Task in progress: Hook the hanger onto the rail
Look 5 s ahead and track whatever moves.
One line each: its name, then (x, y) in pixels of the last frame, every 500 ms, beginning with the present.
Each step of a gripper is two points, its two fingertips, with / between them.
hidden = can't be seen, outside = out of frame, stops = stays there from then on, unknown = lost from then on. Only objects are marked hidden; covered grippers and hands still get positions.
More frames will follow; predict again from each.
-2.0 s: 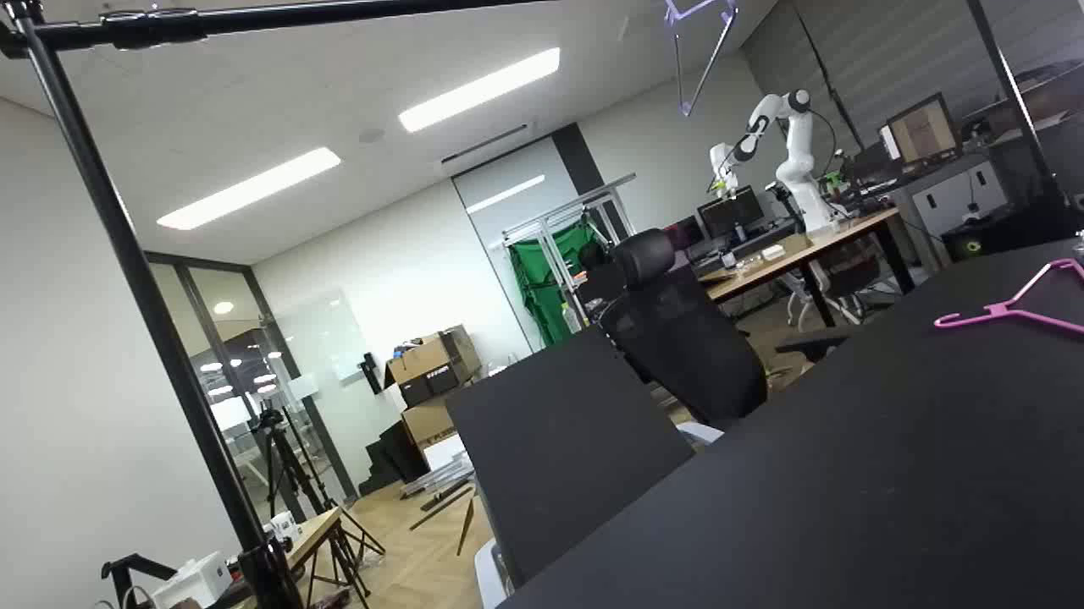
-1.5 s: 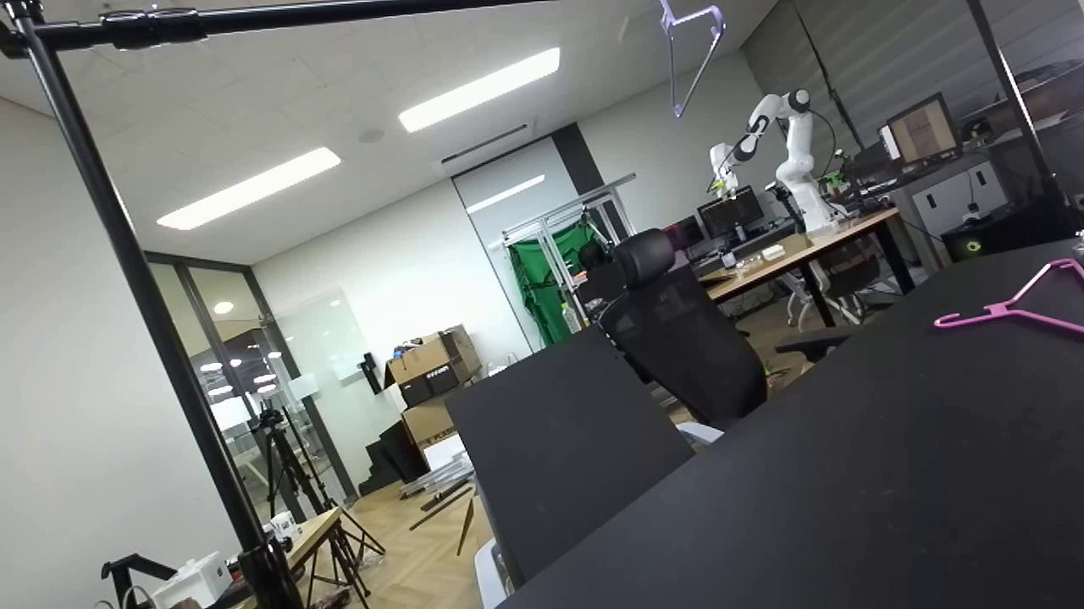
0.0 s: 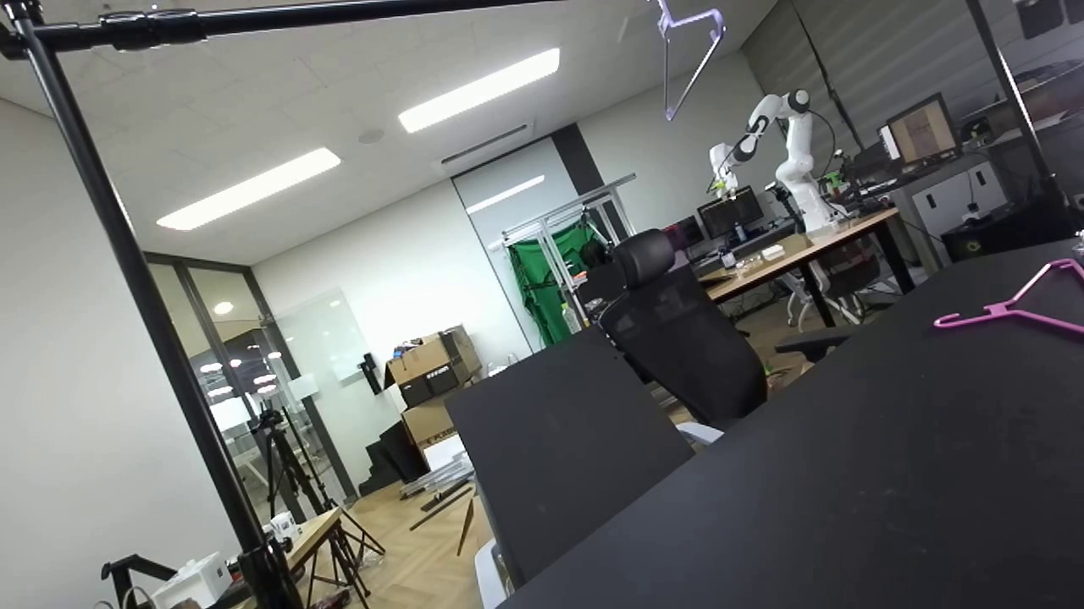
pink plastic hanger: (1037, 304) (1037, 304) (1037, 304) (1037, 304) (1037, 304) (1037, 304) (1037, 304) (1037, 304) (1037, 304) (1029, 285) (1019, 262)
black robot gripper: outside (954, 151)/(1023, 130) (974, 230)/(1050, 211) (995, 311)/(1076, 292) (1003, 326)/(1052, 315) (1000, 310)/(1018, 305) (1002, 312)/(1023, 306) (1006, 320)/(1037, 310) (1010, 328)/(1052, 315) (1007, 301)/(1033, 293) (1001, 270)/(1013, 266)

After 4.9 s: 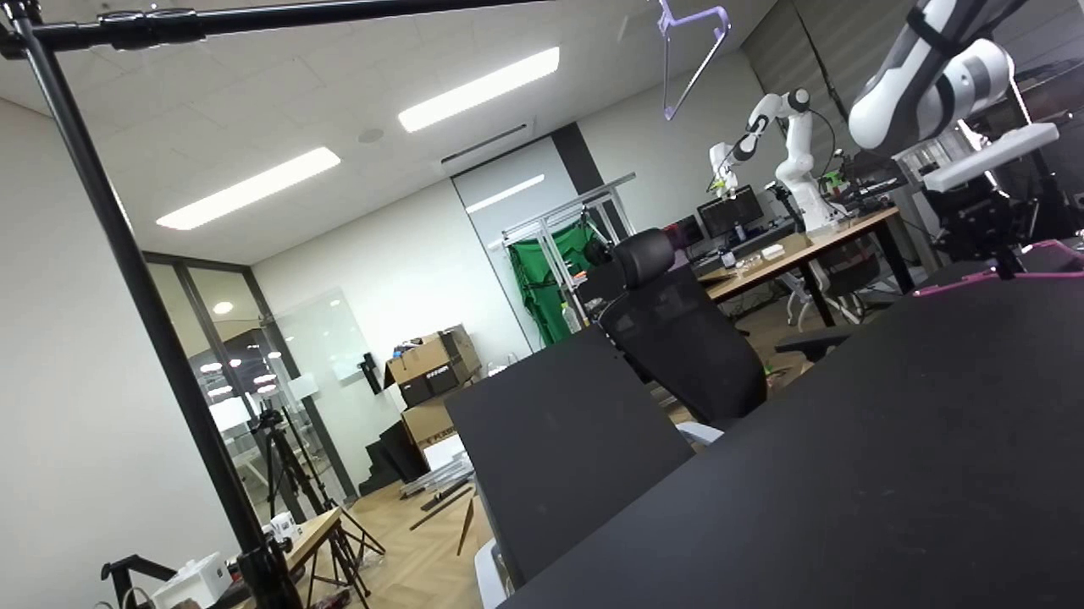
pink plastic hanger: (1023, 269) (997, 215) (971, 160) (943, 111) (908, 81) (872, 51) (855, 39) (855, 41) (855, 41) (817, 49) (767, 44)
black robot gripper: (1004, 277)/(1016, 274) (978, 220)/(989, 217) (952, 163)/(962, 160) (926, 110)/(934, 108) (896, 74)/(906, 72) (866, 39)/(877, 37) (852, 25)/(864, 24) (852, 27)/(864, 25) (852, 27)/(864, 25) (815, 35)/(825, 34) (758, 30)/(767, 29)

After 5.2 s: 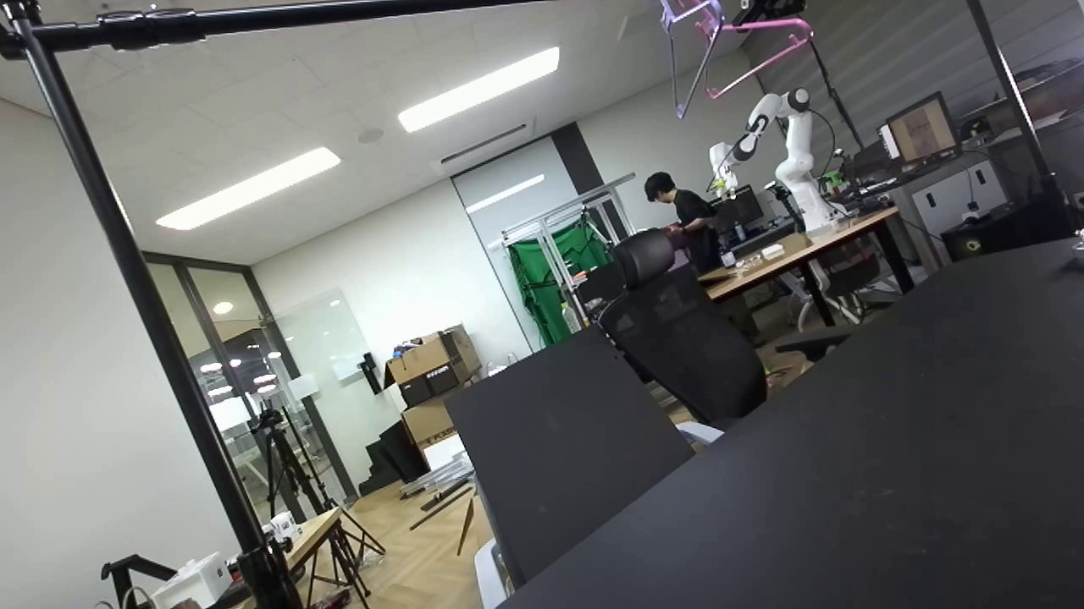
pink plastic hanger: (747, 39) (747, 30) (757, 22) (765, 10) (761, 4) (759, 6) (756, 8) (755, 9) (754, 10) stops

